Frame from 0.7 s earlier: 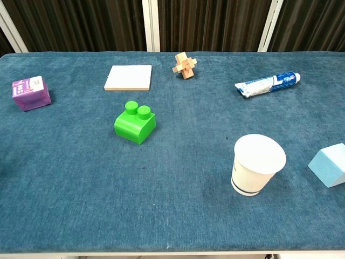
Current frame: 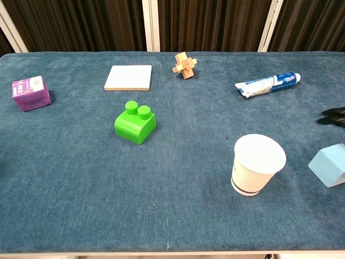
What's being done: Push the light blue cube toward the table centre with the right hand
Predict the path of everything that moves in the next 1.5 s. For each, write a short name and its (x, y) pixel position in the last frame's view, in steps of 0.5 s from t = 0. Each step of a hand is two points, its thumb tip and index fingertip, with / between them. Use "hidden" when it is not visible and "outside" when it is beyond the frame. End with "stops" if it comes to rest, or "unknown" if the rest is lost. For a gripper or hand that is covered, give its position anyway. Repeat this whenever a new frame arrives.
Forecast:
light blue cube: (332, 165) (307, 151) (239, 119) (223, 131)
right robot hand: (344, 162)/(318, 121) (310, 167)/(289, 140) (241, 133)/(222, 102) (235, 144)/(202, 99)

